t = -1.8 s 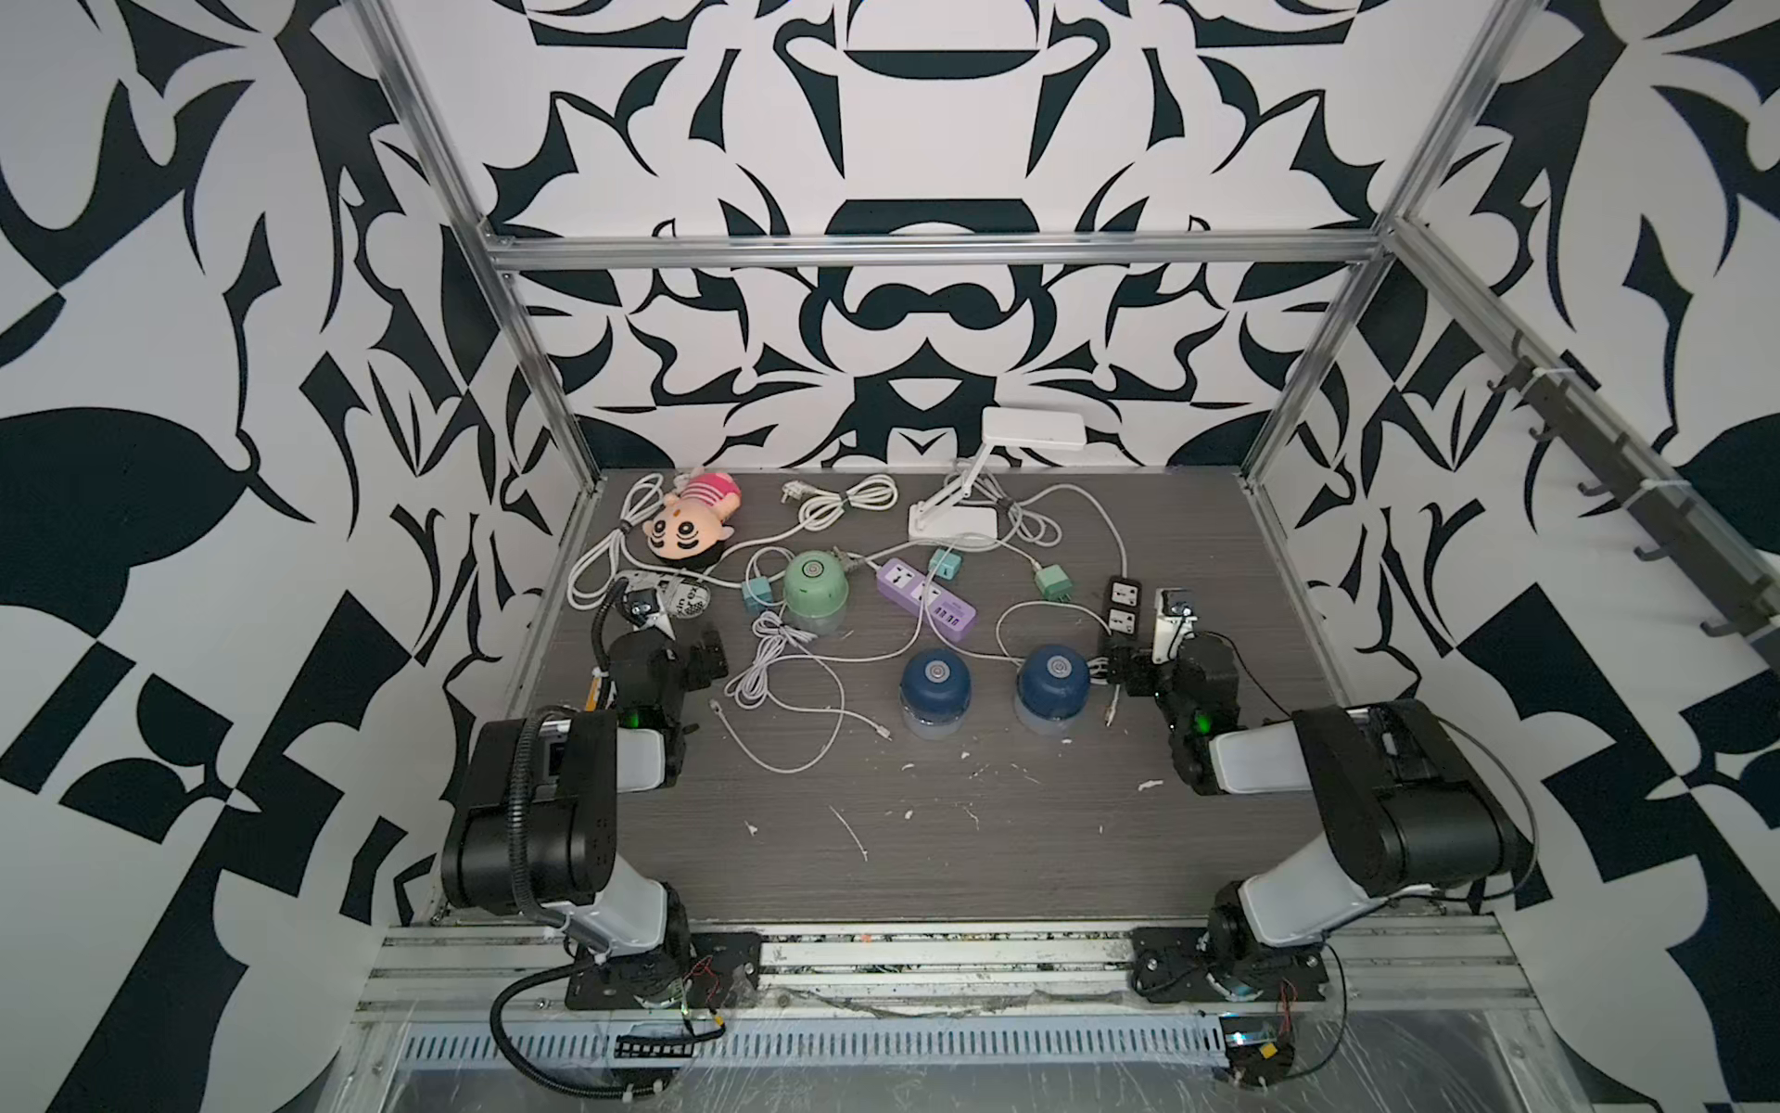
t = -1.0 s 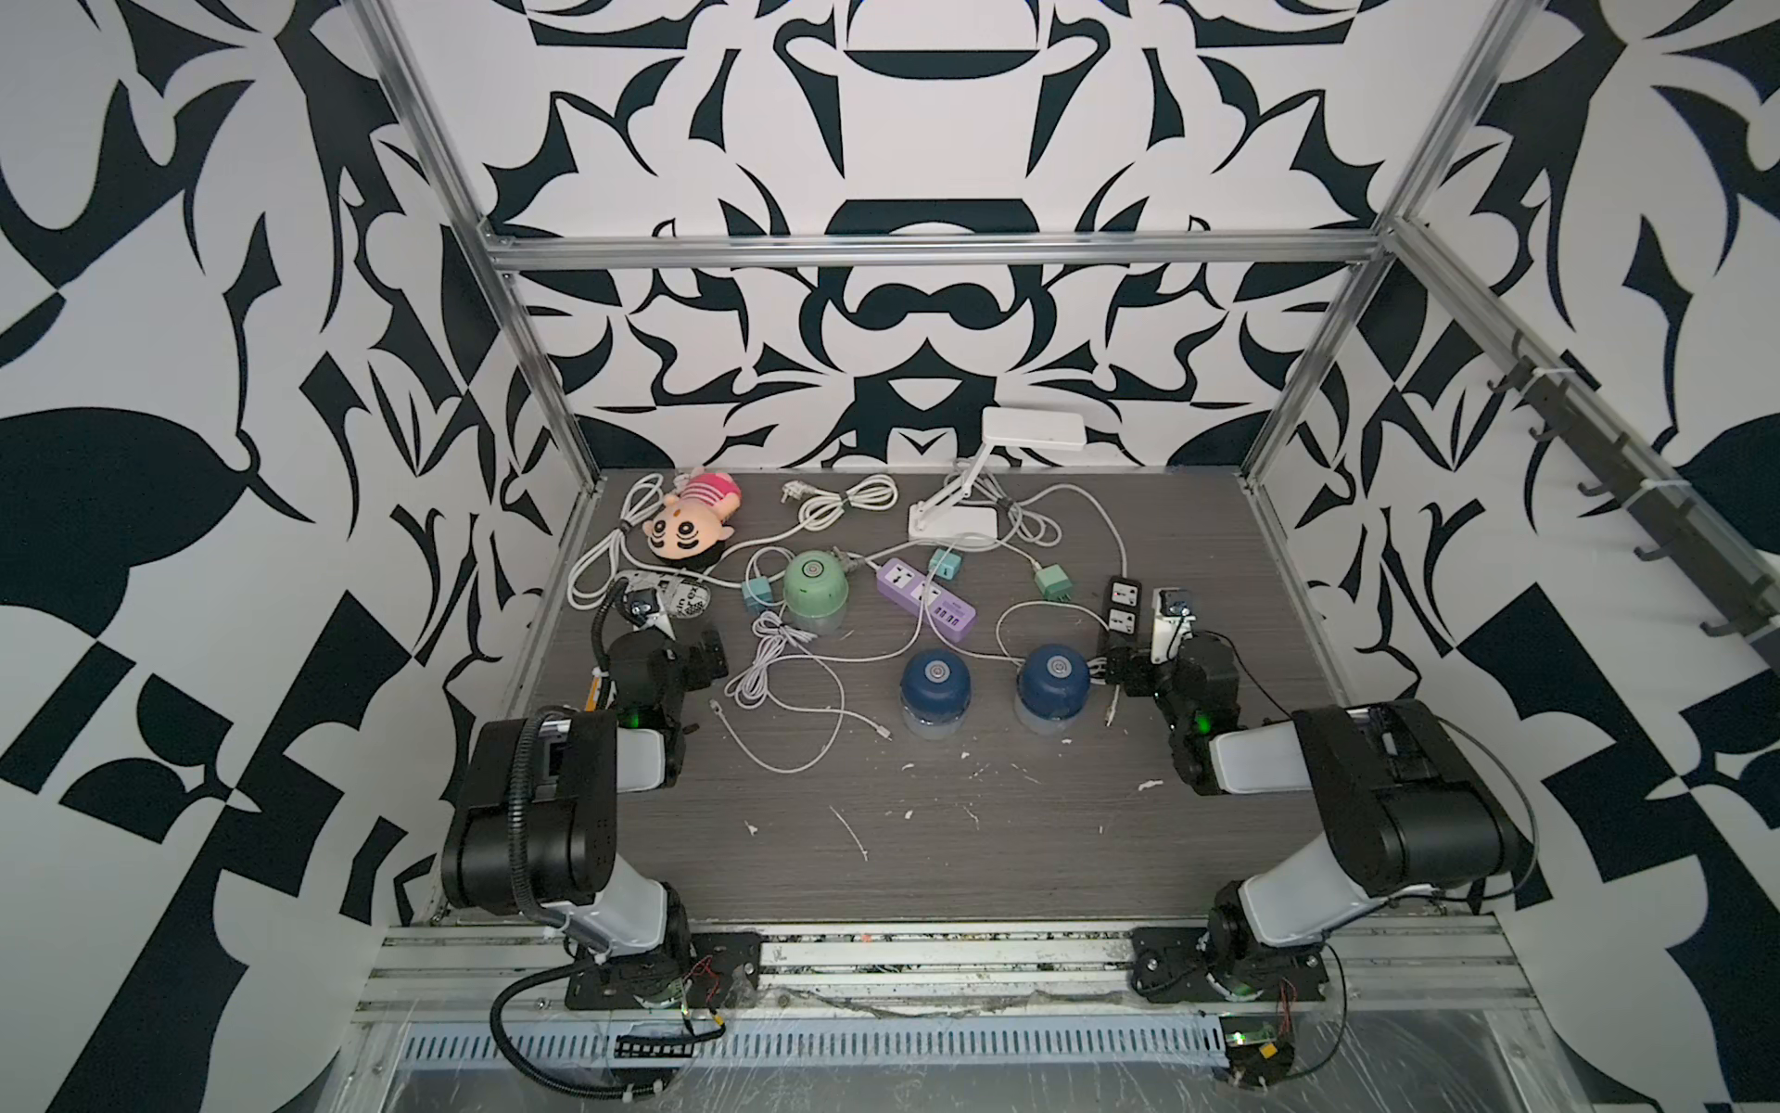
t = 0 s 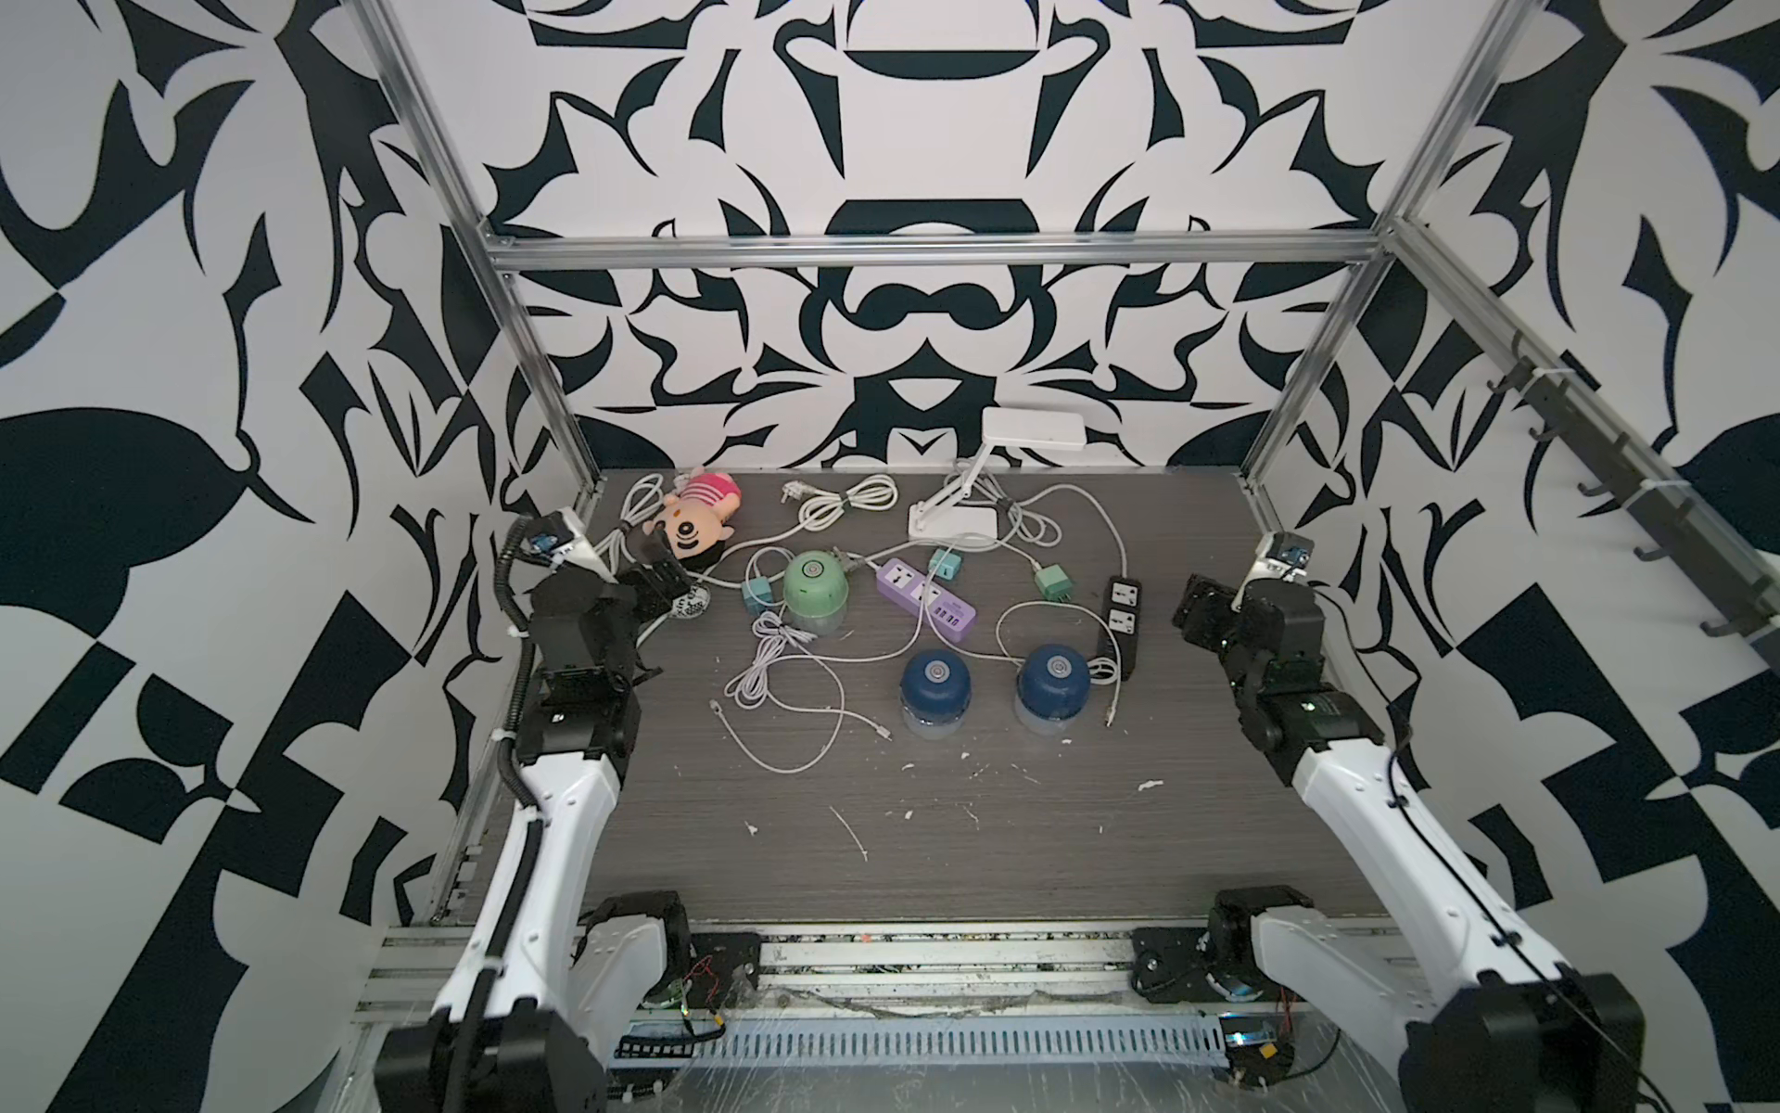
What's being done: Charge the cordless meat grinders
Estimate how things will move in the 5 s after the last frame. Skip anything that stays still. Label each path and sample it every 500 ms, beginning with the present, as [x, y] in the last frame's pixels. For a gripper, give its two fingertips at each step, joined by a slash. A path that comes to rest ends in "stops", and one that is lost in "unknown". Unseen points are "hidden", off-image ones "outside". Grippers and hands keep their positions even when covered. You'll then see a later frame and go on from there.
blue cordless meat grinder: [1051, 687] [1051, 687] [1047, 690] [1037, 690] [1021, 688] [1034, 718] [1060, 748] [1068, 757] [1055, 759] [1017, 756] [987, 754]
blue cordless meat grinder: [934, 690] [934, 690] [934, 690] [934, 690] [934, 690] [934, 690] [934, 690] [931, 681] [921, 666] [903, 652] [901, 657]
robot's left gripper: [581, 567]/[653, 532] [667, 631]/[725, 589] [774, 706]/[840, 681] [774, 703]/[841, 677] [774, 702]/[840, 675] [791, 709]/[858, 687] [875, 772]/[943, 769] [918, 736]/[982, 725] [883, 714]/[941, 694] [874, 720]/[938, 701] [814, 753]/[880, 727]
robot's right gripper: [1191, 579]/[1245, 599] [1048, 643]/[1114, 657] [1020, 680]/[1090, 683] [1010, 676]/[1079, 674] [988, 674]/[1051, 665] [1004, 701]/[1065, 686] [1030, 744]/[1091, 726] [1042, 749]/[1105, 733] [1031, 748]/[1093, 732] [979, 748]/[1036, 723] [948, 758]/[1010, 723]

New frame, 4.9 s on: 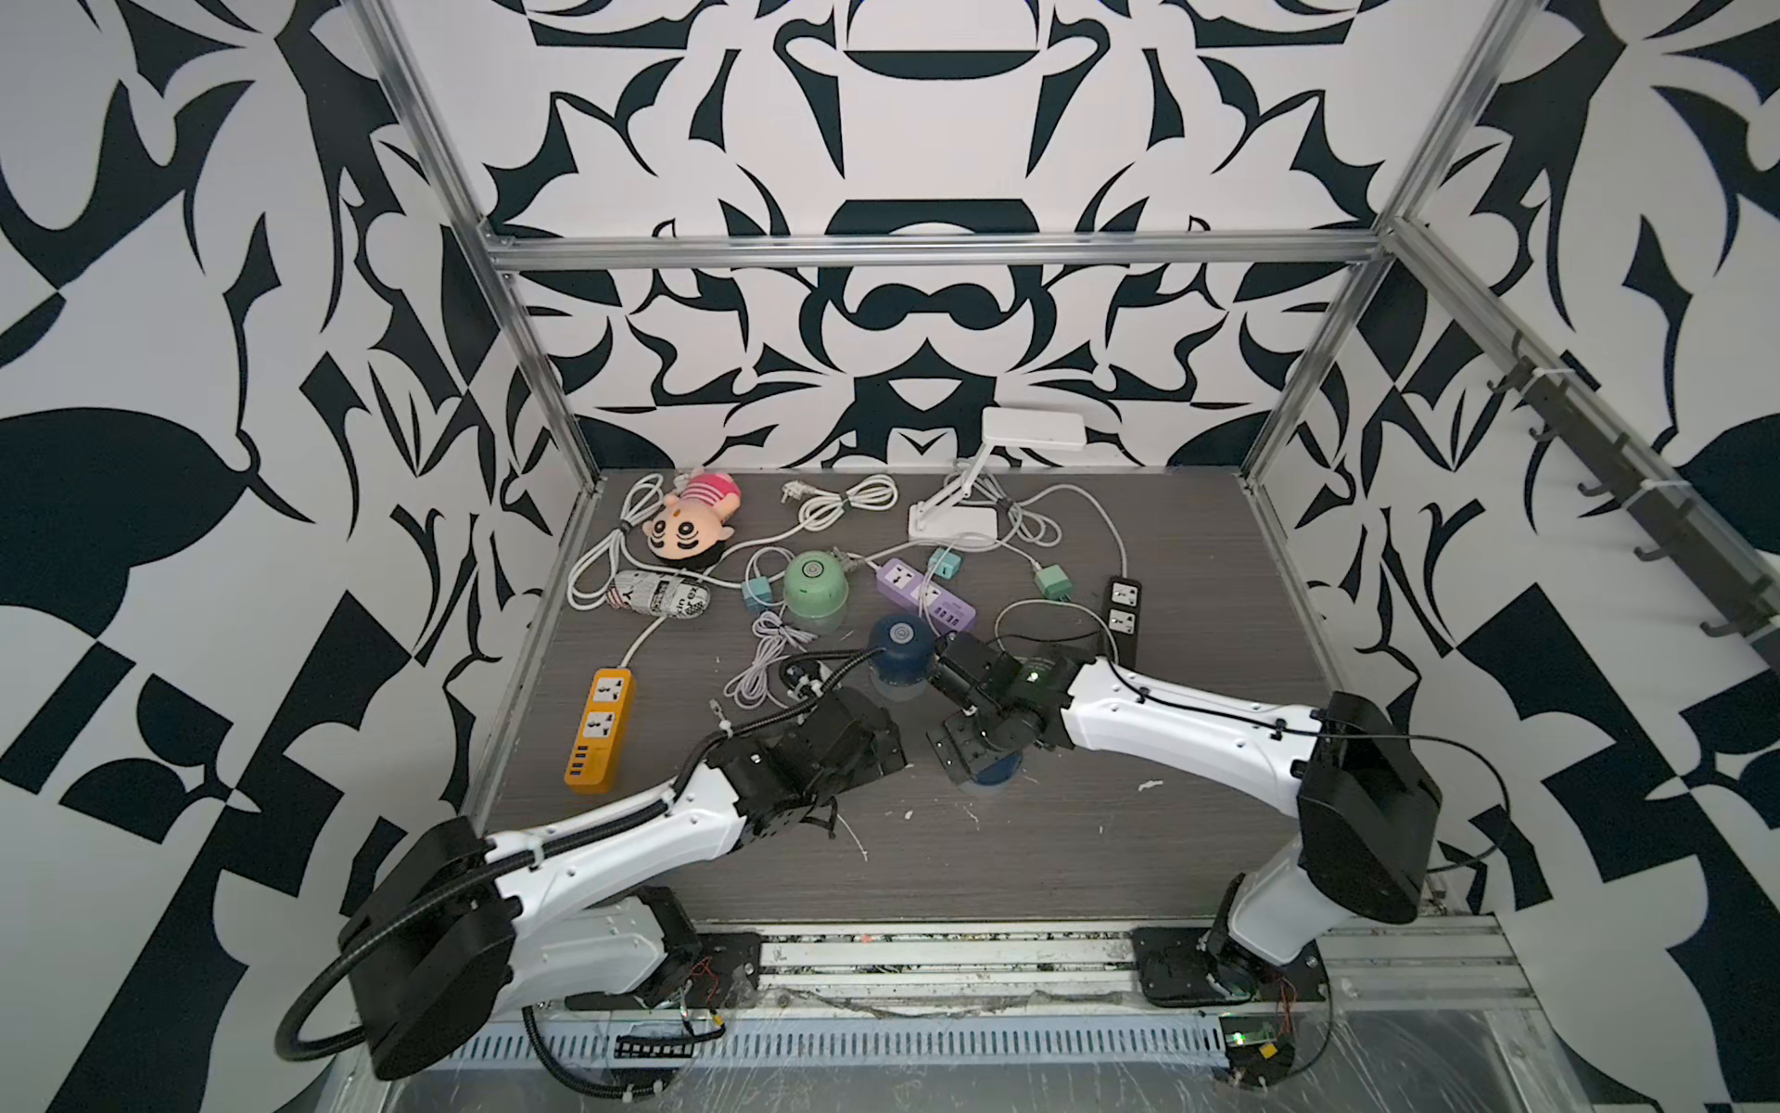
blue cordless meat grinder: [990, 751] [976, 763] [955, 772] [943, 776] [936, 776] [903, 778] [884, 785] [875, 792] [889, 801] [932, 812] [932, 812]
robot's left gripper: [828, 753]/[893, 728] [797, 753]/[864, 726] [800, 753]/[866, 727] [809, 754]/[876, 731] [810, 753]/[877, 728] [786, 755]/[850, 725] [777, 761]/[839, 728] [808, 762]/[866, 728] [850, 782]/[898, 742] [895, 805]/[946, 770] [829, 774]/[883, 736]
robot's right gripper: [949, 754]/[1010, 719] [942, 761]/[1009, 738] [925, 790]/[990, 777] [968, 778]/[1018, 766] [986, 775]/[1027, 766] [929, 741]/[969, 732] [889, 738]/[945, 721] [957, 780]/[1014, 769] [963, 785]/[1029, 774] [999, 810]/[1065, 801] [986, 822]/[1051, 814]

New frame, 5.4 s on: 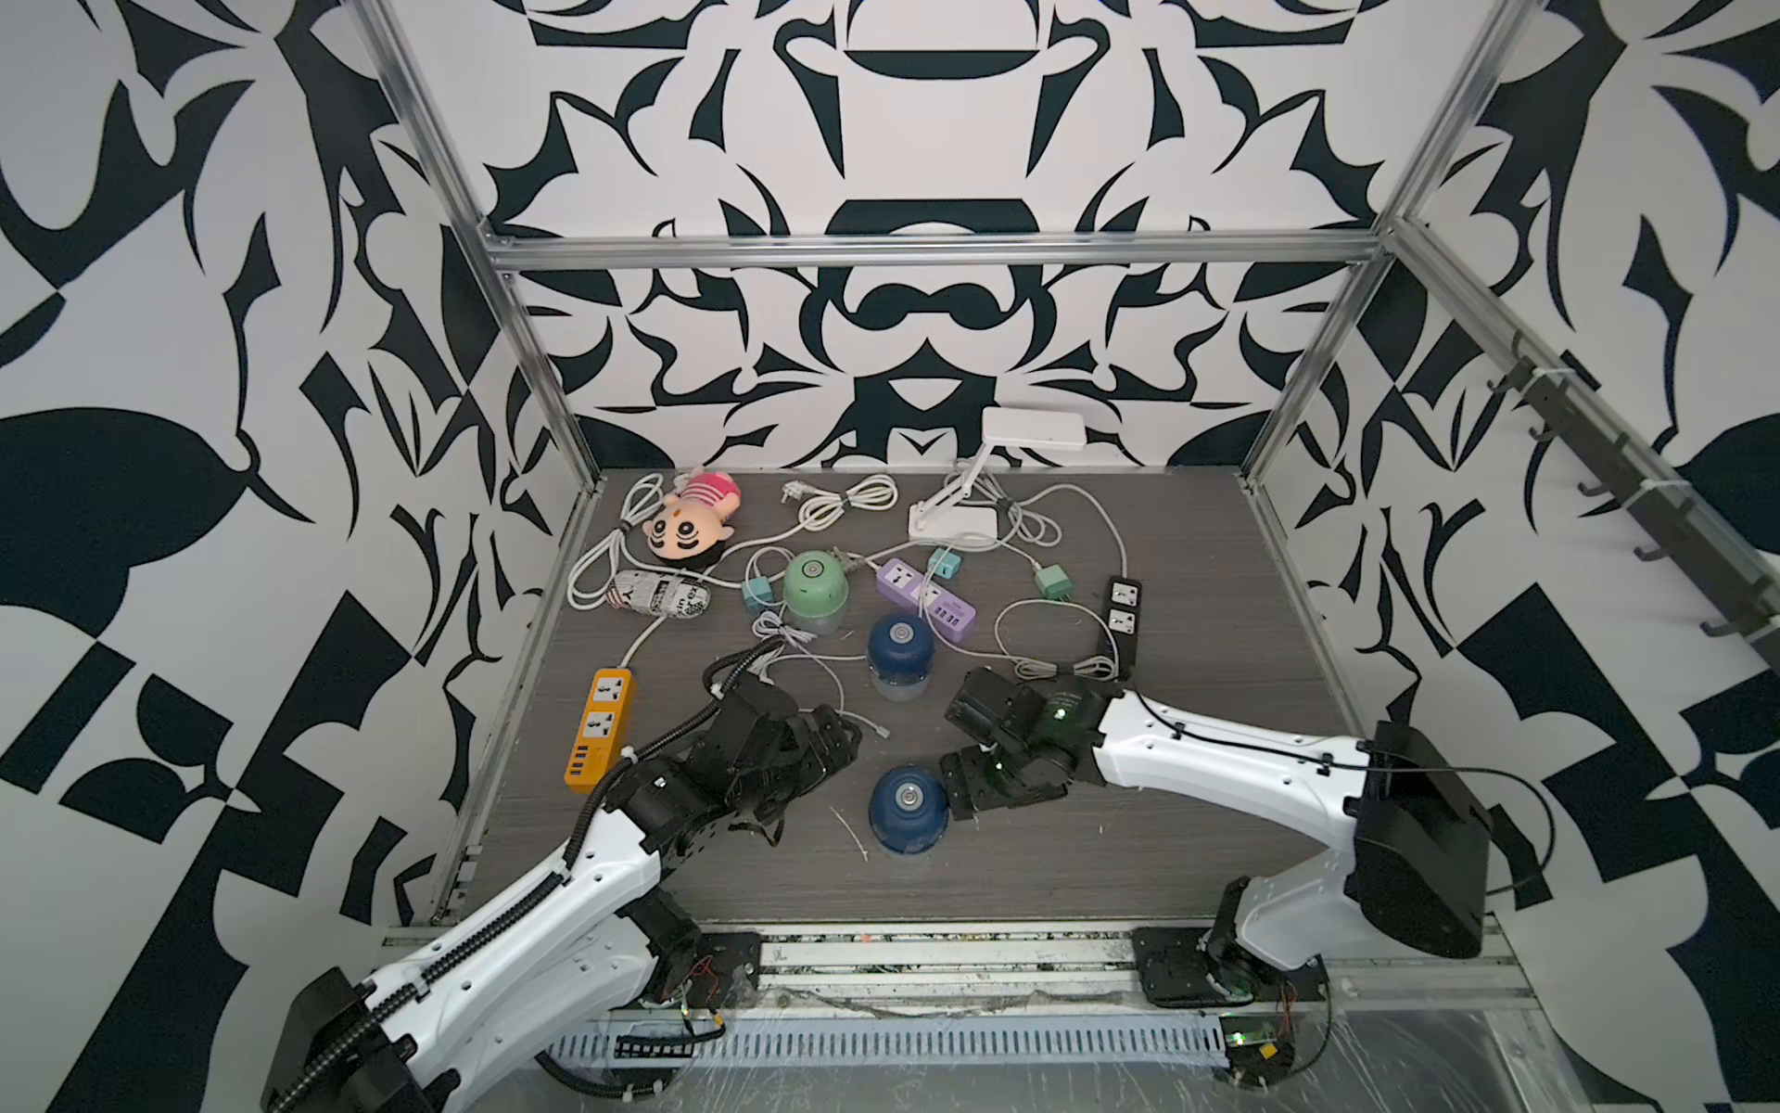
blue cordless meat grinder: [909, 810] [875, 814] [851, 824] stops
robot's left gripper: [801, 771]/[856, 730] [790, 764]/[843, 721] [781, 748]/[831, 705] [795, 704]/[843, 674] [798, 718]/[843, 688] [807, 730]/[853, 700] [814, 738]/[862, 707] [847, 698]/[884, 677] [965, 675]/[989, 667] [993, 636]/[1012, 628] [1002, 614]/[1018, 605]
robot's right gripper: [950, 799]/[1012, 786] [908, 782]/[966, 765] [875, 764]/[931, 743] [1054, 691]/[1097, 699] [1100, 702]/[1128, 711] [1109, 692]/[1130, 700] [1105, 698]/[1117, 703] [1113, 669]/[1114, 669] [1058, 659]/[1059, 659] [1035, 620]/[1036, 621] [1021, 614]/[1021, 615]

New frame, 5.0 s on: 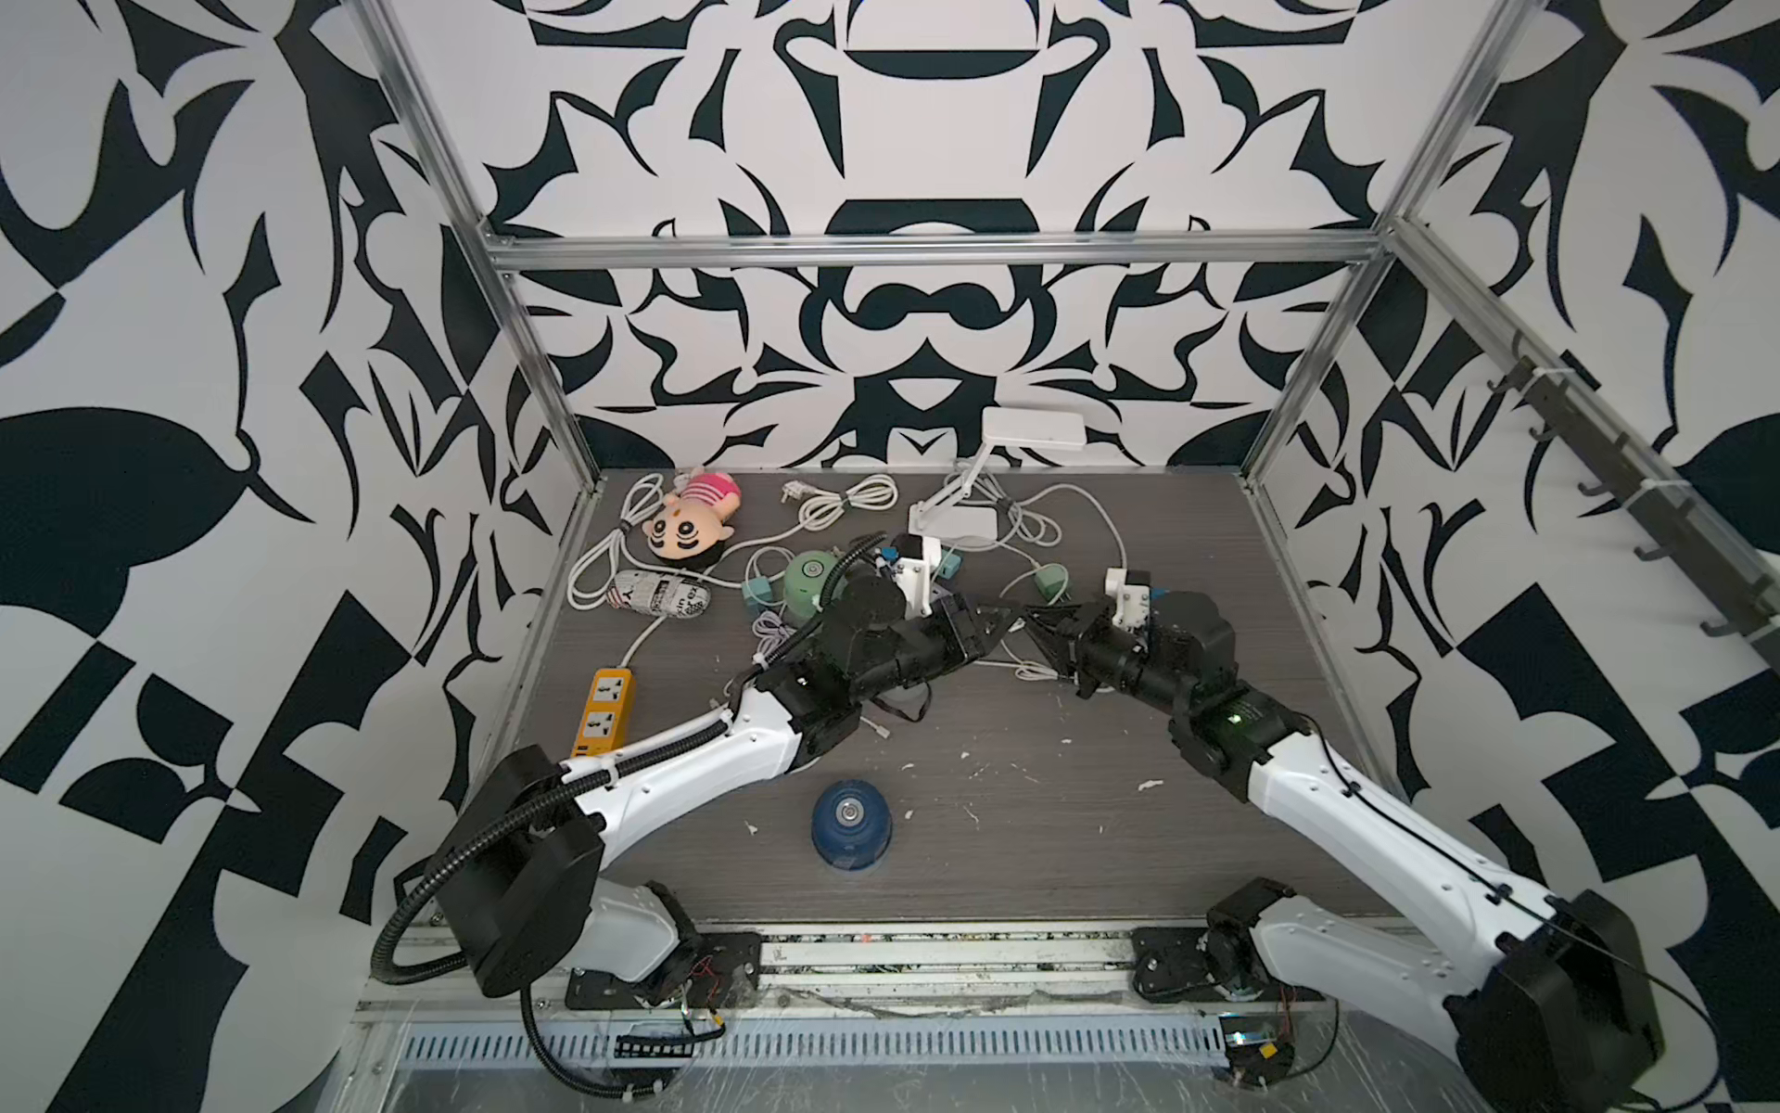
white charging cable: [1029, 640] [1029, 640] [1032, 640] [1031, 640] [1026, 646] [1020, 652] [1018, 664] stops
robot's left gripper: [1001, 614]/[1019, 603] [983, 611]/[998, 599] [1004, 606]/[1015, 595] [1011, 597]/[1012, 595] [972, 622]/[974, 620] [927, 651]/[930, 650] [920, 675]/[923, 675] [920, 688]/[922, 689] [921, 697]/[923, 697] stops
robot's right gripper: [1021, 614]/[1021, 615] [1017, 608]/[1017, 609] [1012, 600]/[1012, 601] [1013, 594]/[1013, 595] [1043, 583]/[1079, 619] [1077, 625]/[1127, 627] [974, 720]/[993, 684] [941, 707]/[953, 680] [931, 709]/[938, 691] [929, 718]/[936, 697] [921, 720]/[927, 702]

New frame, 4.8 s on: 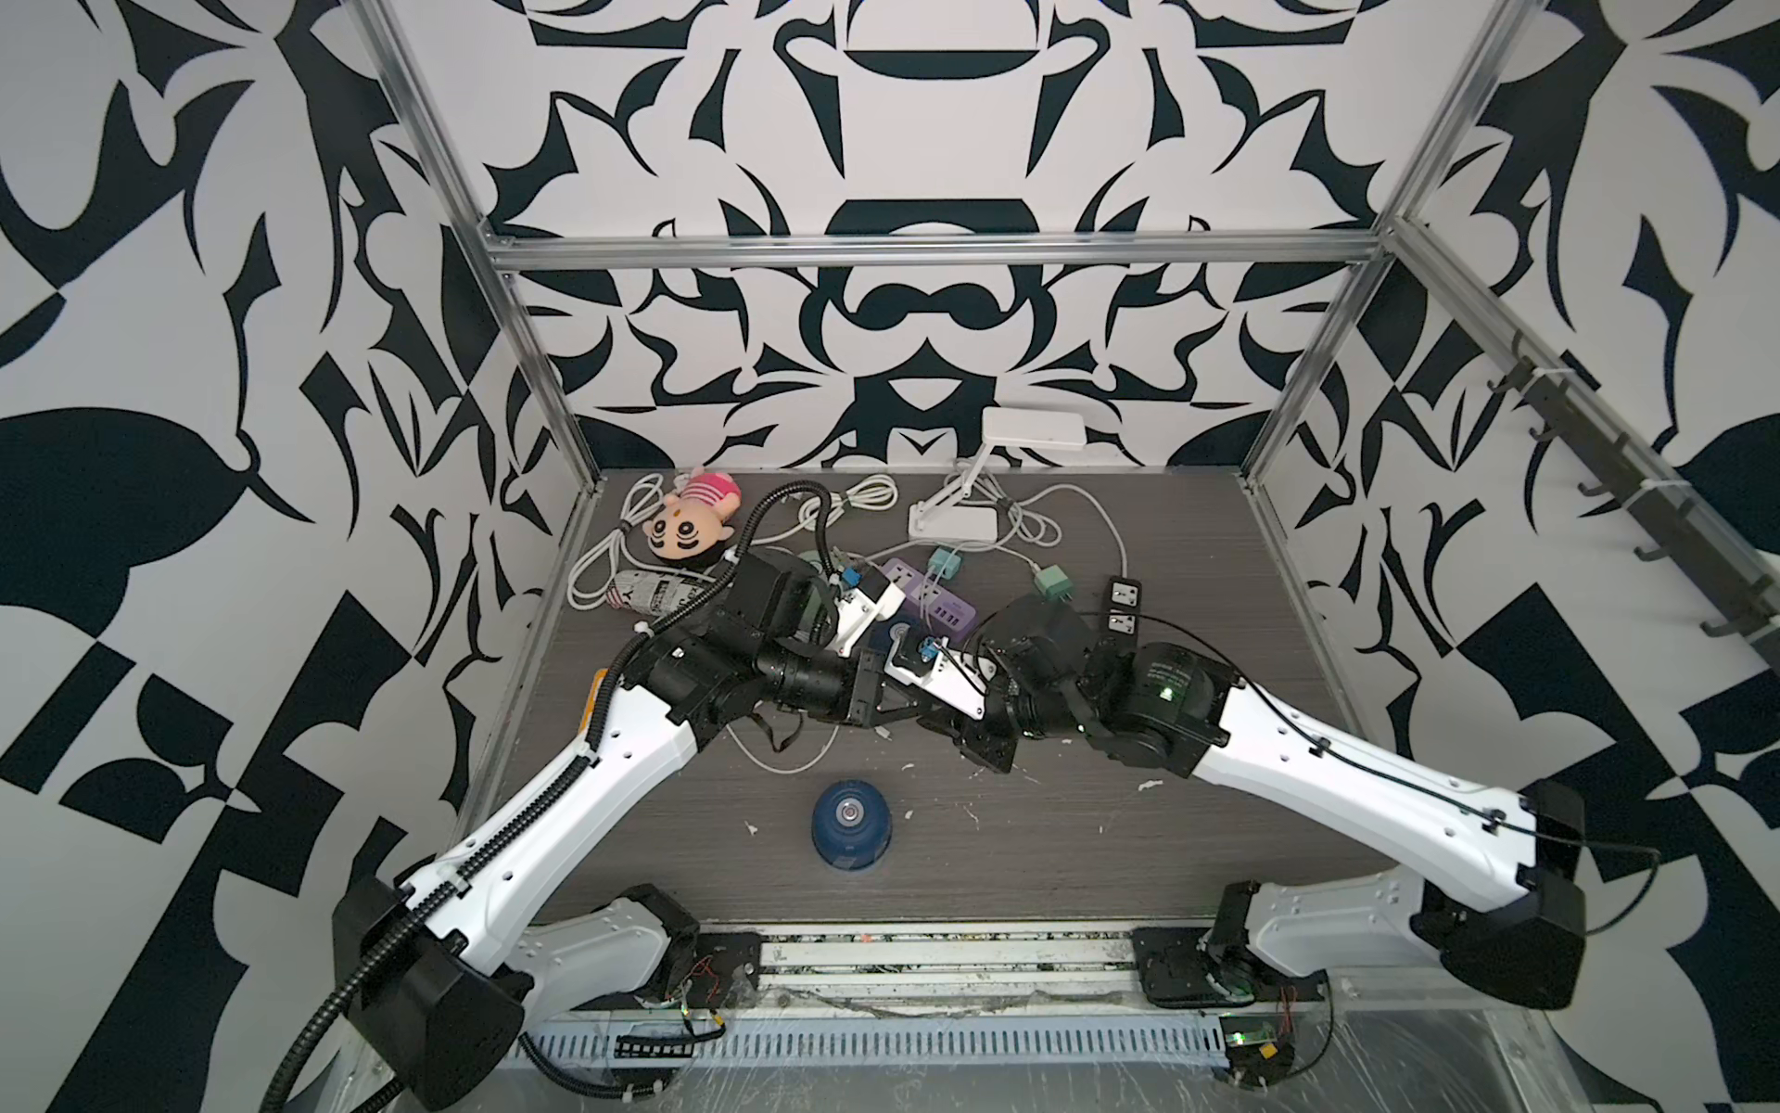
blue cordless meat grinder: [851, 824] [851, 824] [851, 824] [851, 824] [851, 824] [851, 824] [853, 826] [856, 824] [878, 795] [894, 774] [896, 771]
white charging cable: [1018, 676] [1018, 676] [1018, 676] [1018, 676] [1017, 699] [1015, 722] [1017, 726] [1022, 726] [1030, 723] stops
robot's left gripper: [927, 705]/[929, 705] [927, 706]/[929, 706] [926, 705]/[929, 705] [876, 683]/[917, 680] [815, 766]/[859, 742] [801, 799]/[842, 762] [814, 832]/[852, 787] [823, 872]/[874, 825] [883, 849]/[938, 810] [910, 783]/[968, 763] [831, 737]/[898, 739]
robot's right gripper: [921, 721]/[927, 700] [922, 720]/[930, 697] [929, 717]/[932, 707] [931, 715]/[932, 712] [944, 759]/[946, 757] [925, 832]/[927, 830] [928, 835]/[930, 834] [950, 825]/[953, 824] [991, 783]/[994, 782] [1005, 776]/[1008, 775] [1006, 765]/[1008, 764]

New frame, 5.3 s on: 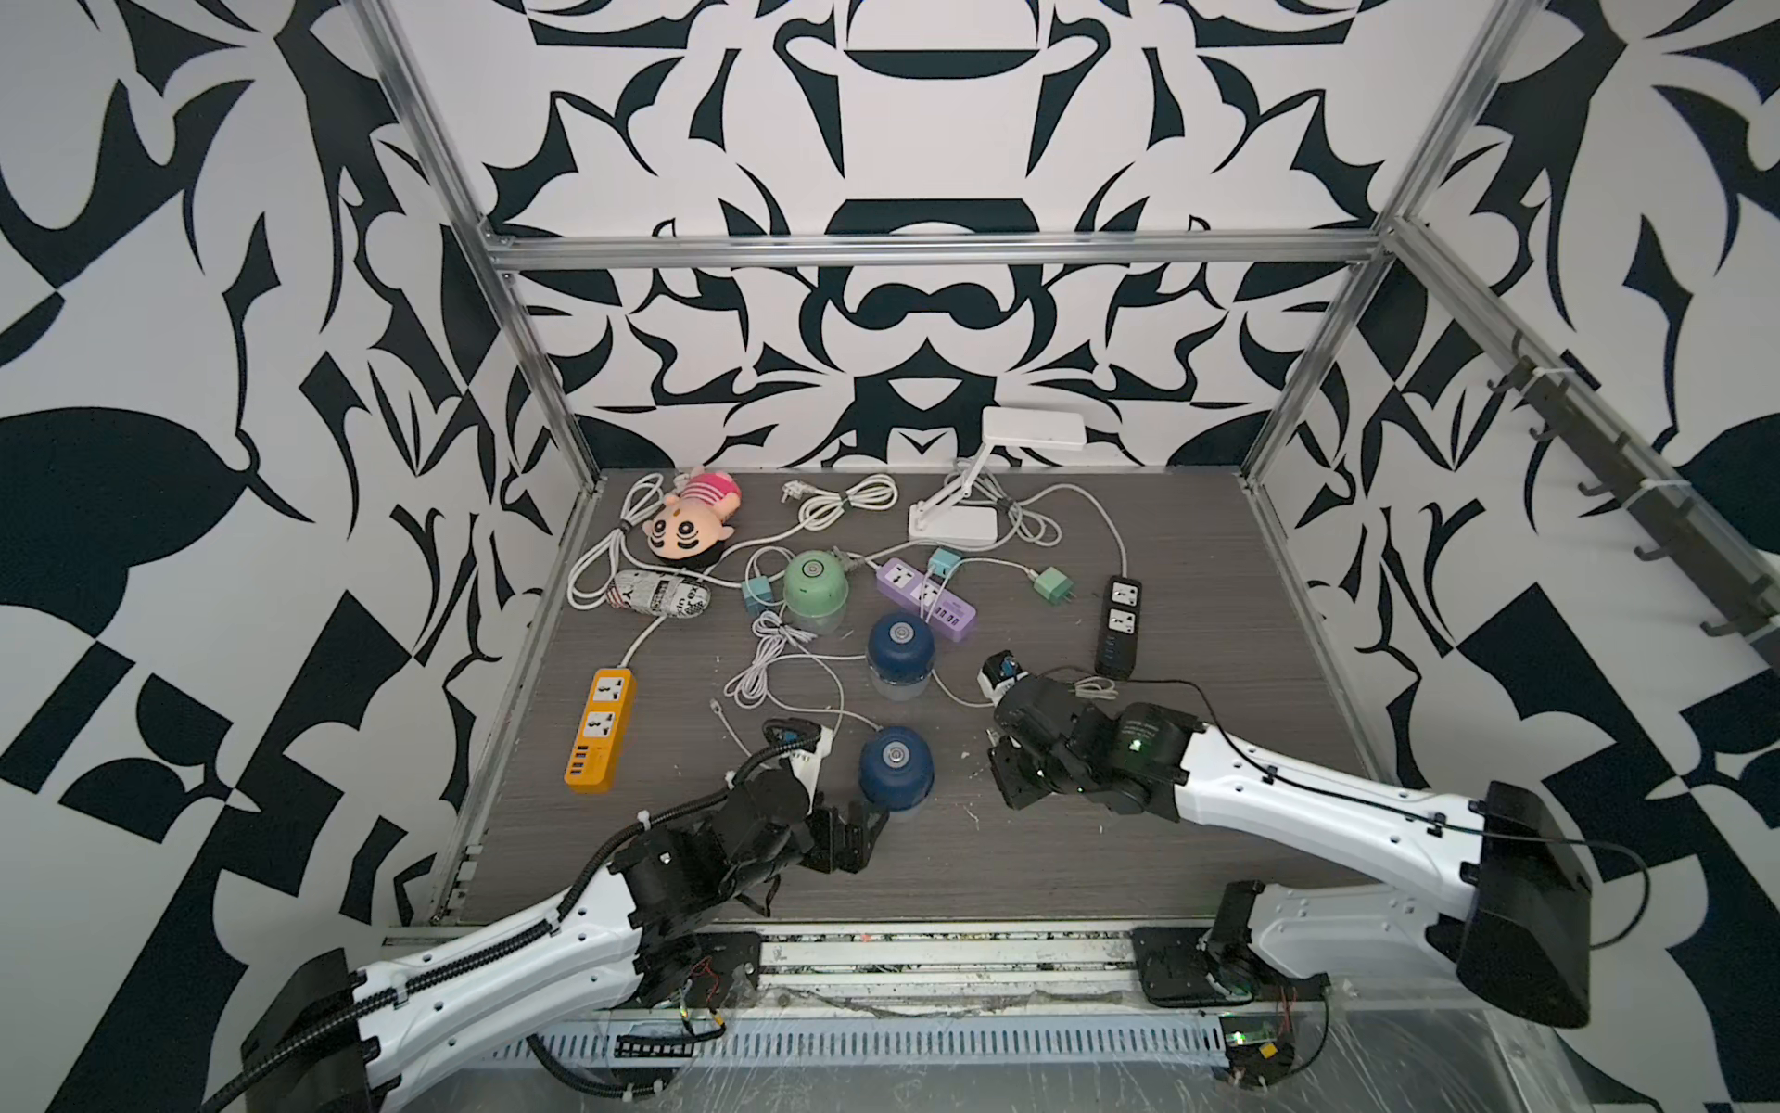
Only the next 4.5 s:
robot's left gripper: [823, 793]/[885, 808] [848, 781]/[909, 816] [855, 762]/[917, 802] [863, 750]/[925, 787] [862, 739]/[924, 770] [871, 738]/[928, 770] [882, 730]/[938, 769] stops
robot's right gripper: [1001, 755]/[1004, 754] [985, 742]/[988, 740] [962, 742]/[964, 741] [955, 746]/[957, 745] [959, 750]/[961, 749] [978, 749]/[979, 748] [973, 774]/[975, 772] stops

